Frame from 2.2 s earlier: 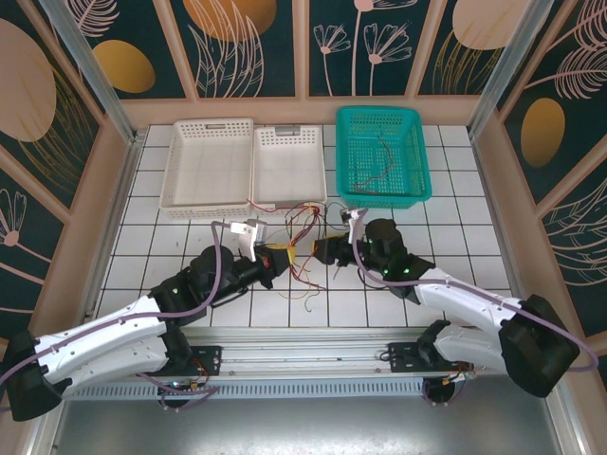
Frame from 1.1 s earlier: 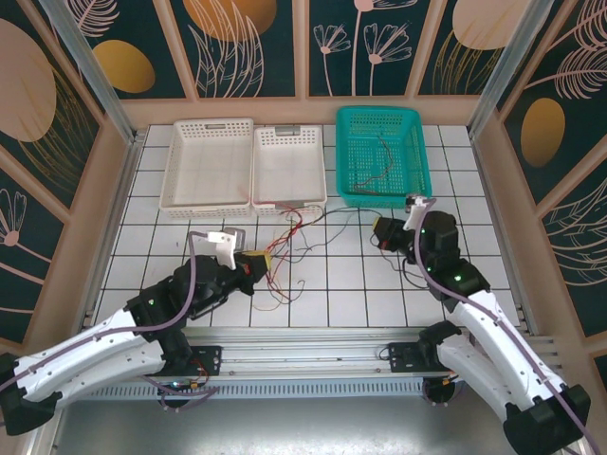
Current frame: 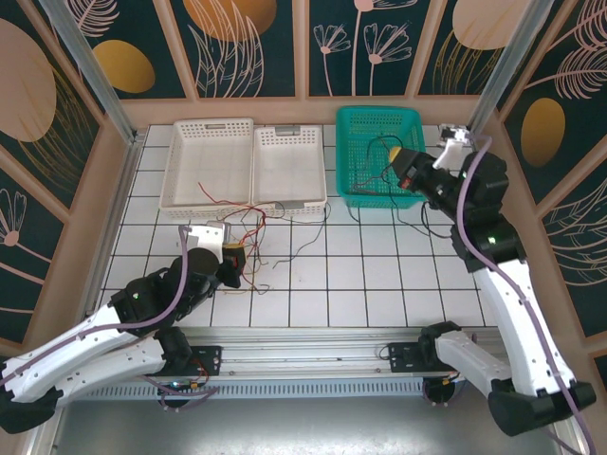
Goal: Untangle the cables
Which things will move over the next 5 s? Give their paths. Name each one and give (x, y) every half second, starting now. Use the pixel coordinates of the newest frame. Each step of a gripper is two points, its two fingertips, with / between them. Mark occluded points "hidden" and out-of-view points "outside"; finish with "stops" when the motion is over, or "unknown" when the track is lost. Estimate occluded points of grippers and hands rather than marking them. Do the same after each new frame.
black cable: (379, 178) (336, 165) (300, 157) (292, 172) (289, 186) stops
black cable: (256, 249) (258, 250) (259, 249) (261, 246) (262, 246) (266, 249) (270, 249) (271, 249) (272, 249) (273, 249) (278, 252)
bundle of red and yellow cables: (245, 235) (247, 236) (249, 236) (250, 236) (252, 237) (254, 237) (256, 238) (257, 239) (258, 239) (259, 241) (262, 243)
robot's left gripper: (242, 247)/(242, 247) (243, 248)/(244, 248) (245, 249)/(245, 249) (245, 249)/(246, 249) (246, 250)/(247, 250) (248, 251)/(249, 251) (249, 252)/(250, 252) (251, 252)/(251, 252) stops
robot's right gripper: (394, 151)/(394, 151) (322, 119)/(322, 119) (294, 125)/(294, 125) (282, 148)/(282, 148) (283, 165)/(283, 165) (285, 169)/(285, 169) (284, 175)/(284, 175) (282, 172)/(289, 176) (284, 152)/(297, 160) (285, 156)/(300, 163) (285, 169)/(301, 173)

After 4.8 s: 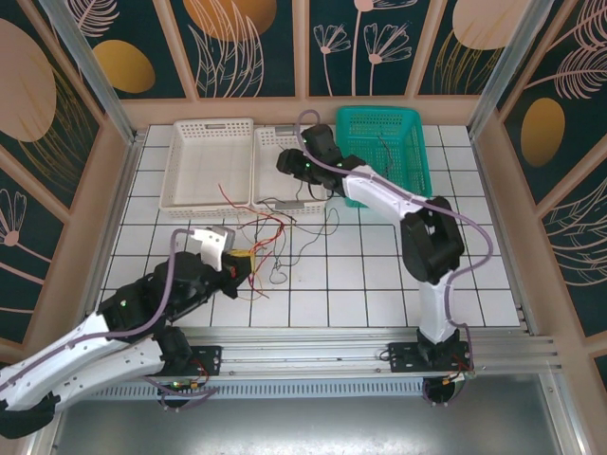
black cable: (288, 190) (291, 188) (293, 186) (293, 185) (292, 179) (293, 167) (294, 167) (297, 173) stops
black cable: (305, 236) (311, 242) (313, 245) (312, 244) (311, 250) (312, 270) (314, 270) (315, 265) (314, 264) (307, 255) (301, 247)
black cable: (274, 249) (282, 256) (284, 260) (286, 261) (291, 267) (299, 282) (298, 281) (303, 278) (303, 273) (300, 269) (297, 265)
bundle of red and yellow cables: (260, 242) (269, 246) (273, 246) (274, 248) (277, 254) (283, 267) (283, 267) (283, 265) (282, 264) (279, 257) (276, 250)
robot's left gripper: (253, 255)/(253, 255) (262, 260)/(262, 261) (264, 261)/(264, 262) (264, 262)/(264, 262) (263, 268)/(264, 268) (272, 278)/(273, 279) (272, 280)/(273, 280) (272, 278)/(272, 279) (272, 278)/(272, 278) (271, 276)/(271, 276) (265, 263)/(266, 263)
robot's right gripper: (282, 163)/(298, 168) (281, 196)/(296, 198) (276, 219)/(287, 222) (275, 216)/(277, 216) (276, 189)/(276, 189) (277, 160)/(277, 160) (276, 156)/(277, 156) (280, 171)/(280, 171) (278, 171)/(285, 173) (272, 140)/(287, 143) (317, 172)/(336, 172)

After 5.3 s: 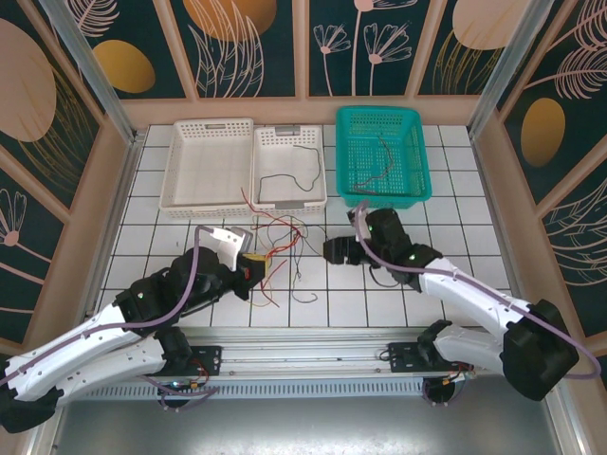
black cable: (297, 242) (297, 242) (297, 243) (297, 243) (307, 237) (331, 224) (352, 211) (372, 207) (342, 217) (312, 227) (291, 238)
black cable: (295, 263) (296, 261) (297, 260) (298, 260) (303, 251) (295, 242) (272, 249) (281, 252) (277, 254) stops
bundle of red and yellow cables: (274, 246) (277, 248) (279, 250) (279, 252) (277, 251) (269, 246) (258, 242) (262, 241) (256, 243) (251, 244) (250, 245)
robot's left gripper: (267, 260)/(268, 261) (270, 261)/(271, 261) (272, 263)/(272, 263) (272, 265)/(273, 266) (269, 266)/(269, 266) (253, 260)/(253, 260) (240, 257)/(240, 257) stops
robot's right gripper: (324, 247)/(342, 245) (310, 253)/(325, 245) (307, 255)/(319, 245) (301, 254)/(306, 250) (328, 233)/(328, 233) (384, 214)/(384, 214) (430, 206)/(430, 206) (468, 197)/(468, 197) (459, 158)/(459, 158) (367, 186)/(367, 186) (318, 224)/(318, 224)

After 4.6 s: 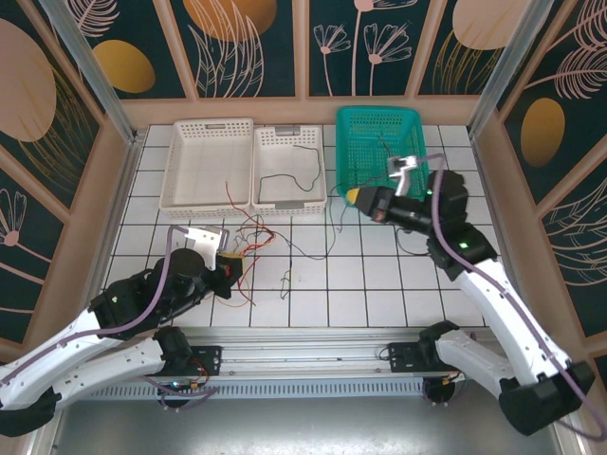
black cable: (306, 229) (287, 240) (282, 244) (276, 238) (275, 237) (277, 237) (280, 238) (280, 238) (294, 231) (342, 206) (362, 191)
black cable: (272, 256) (275, 257) (275, 257) (273, 256) (272, 256) (274, 256) (276, 256) (276, 256) (280, 254) (287, 248) (285, 253)
bundle of red and yellow cables: (249, 245) (250, 245) (252, 245) (252, 246) (252, 246) (253, 247) (254, 247) (255, 247) (259, 246) (269, 243) (265, 245)
robot's right gripper: (350, 194)/(350, 194) (311, 228)/(311, 228) (291, 237)/(293, 237) (281, 242)/(283, 242) (281, 248)/(286, 245) (293, 243)/(303, 236) (302, 254)/(315, 246) (296, 256)/(306, 249) (315, 238)/(315, 238) (386, 179)/(386, 179) (424, 145)/(424, 145)

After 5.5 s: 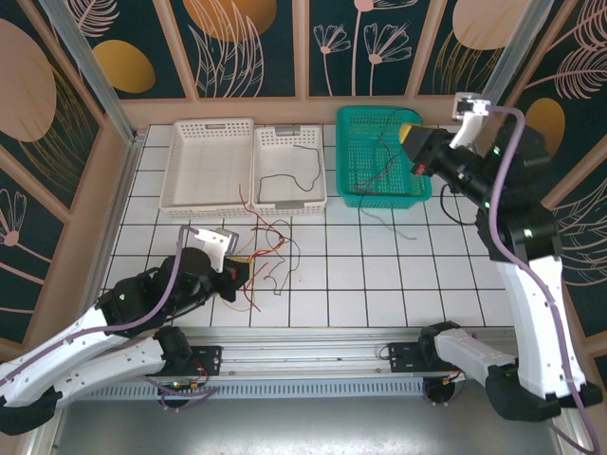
black cable: (382, 177) (333, 161) (300, 155) (287, 166) (285, 180) (289, 185) stops
black cable: (284, 258) (281, 252) (280, 249) (280, 249) (281, 249) (281, 250) (283, 250) (283, 251) (283, 252) (283, 252) (304, 239)
robot's right gripper: (403, 127)/(403, 127) (347, 107)/(348, 107) (306, 101)/(306, 101) (292, 135)/(292, 135) (289, 168)/(291, 168) (290, 169)/(300, 169) (272, 154)/(286, 152) (283, 189)/(296, 186) (297, 237)/(308, 234) (289, 263)/(296, 253) (307, 239)/(307, 239)

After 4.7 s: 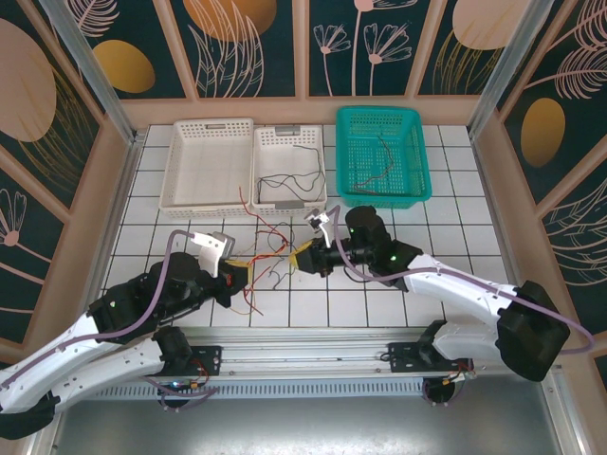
black cable: (283, 252) (319, 229) (355, 220) (391, 211) (427, 202) (370, 232) (356, 227) stops
bundle of red and yellow cables: (263, 249) (276, 245) (280, 243) (284, 241) (287, 239) (293, 251) (303, 252) (303, 253) (301, 252) (301, 251) (305, 259)
robot's left gripper: (251, 267)/(251, 267) (252, 267)/(253, 267) (255, 264)/(255, 265) (258, 267)/(259, 267) (241, 251)/(242, 251) (263, 263)/(264, 263) (290, 263)/(290, 264) (293, 262)/(293, 262) (284, 253)/(285, 253) (285, 247)/(285, 247) (280, 251)/(289, 251)
robot's right gripper: (290, 258)/(292, 256) (343, 209)/(343, 209) (429, 166)/(429, 166) (460, 169)/(460, 169) (470, 180)/(470, 180) (414, 197)/(422, 202) (325, 237)/(335, 234) (294, 271)/(302, 264) (295, 273)/(304, 264) (288, 288)/(295, 280) (296, 279)/(296, 279)

